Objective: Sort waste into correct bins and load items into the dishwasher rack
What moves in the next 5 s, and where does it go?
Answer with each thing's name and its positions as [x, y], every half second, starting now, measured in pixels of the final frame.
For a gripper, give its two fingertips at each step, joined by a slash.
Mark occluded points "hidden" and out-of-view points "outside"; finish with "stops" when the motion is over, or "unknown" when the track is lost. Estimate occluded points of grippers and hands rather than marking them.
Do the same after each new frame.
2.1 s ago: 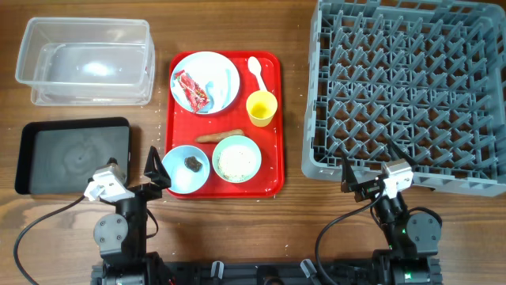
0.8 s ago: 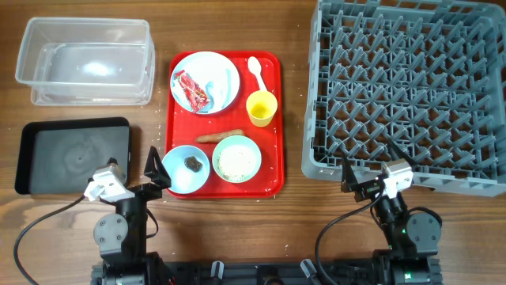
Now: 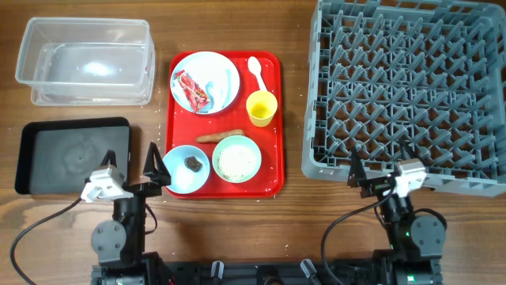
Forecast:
red wrapper: [191, 91] [191, 91] [192, 91] [193, 92] [181, 63] [150, 50] [109, 58] [77, 64] stops
crumpled white napkin: [207, 81] [207, 81] [208, 81] [210, 83] [195, 53] [164, 44] [128, 58] [99, 70] stops
yellow cup: [262, 108] [262, 108] [262, 108] [262, 108] [262, 108] [262, 108] [262, 108] [261, 103] [259, 79] [260, 60] [289, 76]
robot's left gripper: [113, 150]/[152, 143] [104, 79]/[149, 78] [198, 58]/[229, 63] [190, 88]/[223, 82] [204, 86]/[204, 86] [80, 9]/[87, 5] [111, 25]/[146, 9] [222, 89]/[253, 97] [252, 101]/[252, 101] [249, 61]/[249, 61] [290, 83]/[290, 83]
robot's right gripper: [355, 146]/[400, 138] [382, 105]/[437, 99] [342, 95]/[383, 87] [339, 97]/[377, 90] [338, 97]/[377, 93] [338, 98]/[377, 93] [338, 97]/[376, 94] [338, 97]/[376, 95] [338, 99]/[375, 98] [299, 80]/[310, 62] [282, 78]/[287, 66]

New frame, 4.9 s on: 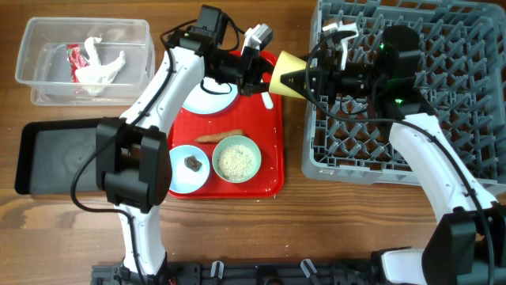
yellow cup: [289, 76] [287, 74] [281, 67] [307, 61] [332, 98] [354, 144] [358, 154] stops
light blue bowl: [185, 169] [185, 169] [185, 169] [185, 169] [185, 169] [185, 169] [185, 169] [185, 170] [187, 175] [188, 171] [170, 138]
dark brown food scrap: [193, 164] [193, 164] [193, 164] [193, 164] [193, 164] [193, 164] [193, 164] [193, 165] [194, 169] [194, 165] [188, 140]
robot's left gripper: [290, 83]/[290, 83] [285, 79]/[285, 78] [276, 72]/[276, 72] [275, 75]/[275, 67] [233, 77]/[240, 72] [205, 95]/[216, 93] [216, 122]/[227, 121] [185, 141]/[199, 132] [176, 146]/[188, 139] [196, 161]/[201, 158] [196, 111]/[196, 111]
robot's right gripper: [282, 78]/[287, 66] [298, 76]/[304, 62] [280, 77]/[285, 62] [305, 66]/[308, 59] [353, 106]/[374, 113] [346, 143]/[374, 148] [342, 85]/[384, 92] [337, 84]/[378, 88] stops

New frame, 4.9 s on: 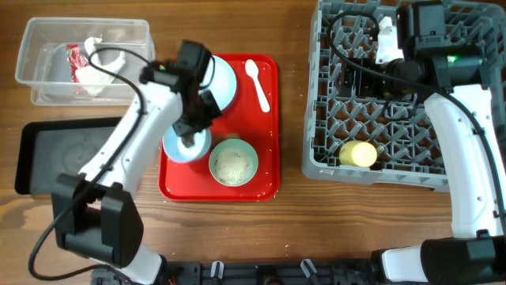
light blue bowl: [187, 140] [106, 130] [79, 121] [174, 135] [183, 154] [183, 159] stops
dark brown food scrap: [188, 140] hidden [85, 177] hidden [85, 177] stops
pale green bowl: [233, 162] [233, 162] [233, 162] [233, 162] [233, 162] [233, 162] [235, 157] [192, 148] [139, 139] [85, 131] [81, 125]
white rice: [232, 165] [232, 165] [232, 165] [232, 165] [232, 165] [232, 165] [234, 162] [195, 162] [147, 162] [98, 162] [98, 162]
carrot: [216, 140] [216, 140] [216, 140] [216, 140] [216, 140] hidden [215, 131] stops
robot's left gripper: [206, 128]/[206, 127] [102, 114]/[102, 114] [64, 116]/[64, 116] [184, 125]/[184, 125] [207, 152]/[220, 151] [247, 160]/[269, 167] [257, 170]/[257, 170] [192, 116]/[192, 116] [93, 125]/[93, 125] [71, 119]/[71, 119] [71, 114]/[71, 114]

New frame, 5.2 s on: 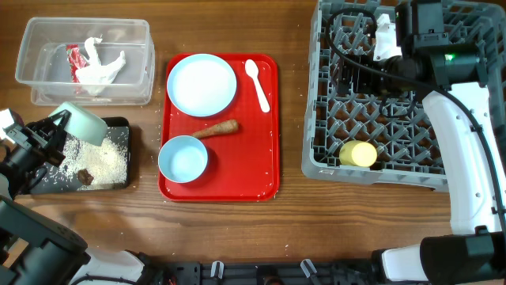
light blue bowl: [183, 159] [183, 159] [183, 159] [183, 159] [183, 159] [183, 159] [183, 159] [183, 159] [184, 159] [190, 155] [310, 67]
pale green bowl: [80, 123] [159, 116] [247, 149] [249, 152] [245, 147] [319, 45] [344, 15] [340, 24] [337, 32] stops
robot's left gripper: [69, 113]/[69, 113] [186, 92]/[186, 92] [265, 159]/[272, 161] [196, 113]/[215, 110] [126, 115]/[155, 94] [92, 106]/[122, 77] stops
robot's right gripper: [333, 79]/[373, 82] [332, 77]/[372, 81] [332, 77]/[372, 81] [273, 86]/[309, 81] [253, 144]/[269, 136] [356, 43]/[356, 43] outside [335, 24]/[358, 3] [232, 55]/[267, 38] [204, 157]/[214, 157] [289, 88]/[289, 88]

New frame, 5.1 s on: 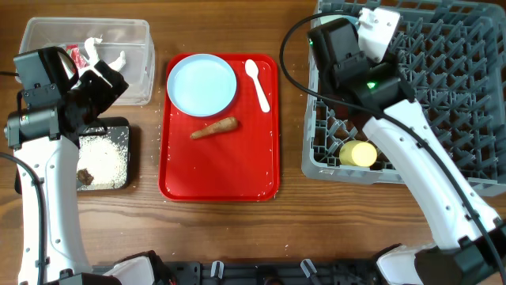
light blue bowl: [353, 36] [369, 58] [347, 78] [335, 87] stops
light blue plate: [202, 85] [202, 85] [202, 85] [202, 85] [204, 84] [212, 83] hidden [365, 63] [355, 61] stops
robot's right gripper: [381, 52]/[381, 52] [377, 48]/[377, 48] [330, 67]/[339, 48] [202, 77]/[236, 54] [231, 90]/[242, 93] [257, 60]/[257, 60] [456, 26]/[457, 26] [407, 48]/[408, 48] [305, 25]/[344, 22] [227, 68]/[251, 62] [258, 76]/[267, 75]

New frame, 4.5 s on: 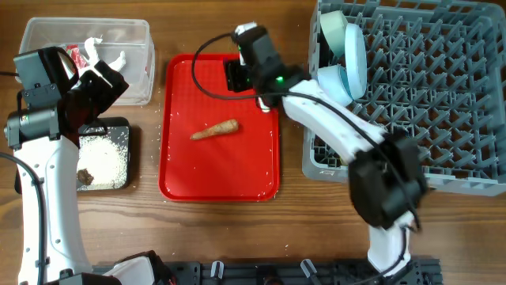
white plastic spoon: [258, 85] [253, 87] [248, 89] [242, 93] [247, 104] [370, 93] [362, 120] [357, 133] stops
robot's right gripper: [227, 68]/[251, 62] [258, 76]/[267, 75] [236, 80]/[249, 78] [239, 88]/[239, 88] [246, 97]/[247, 97] [382, 74]/[383, 75] [378, 110]/[379, 116] [386, 80]/[427, 104] [398, 143]/[448, 153] [356, 131]/[399, 125] [350, 148]/[389, 143]

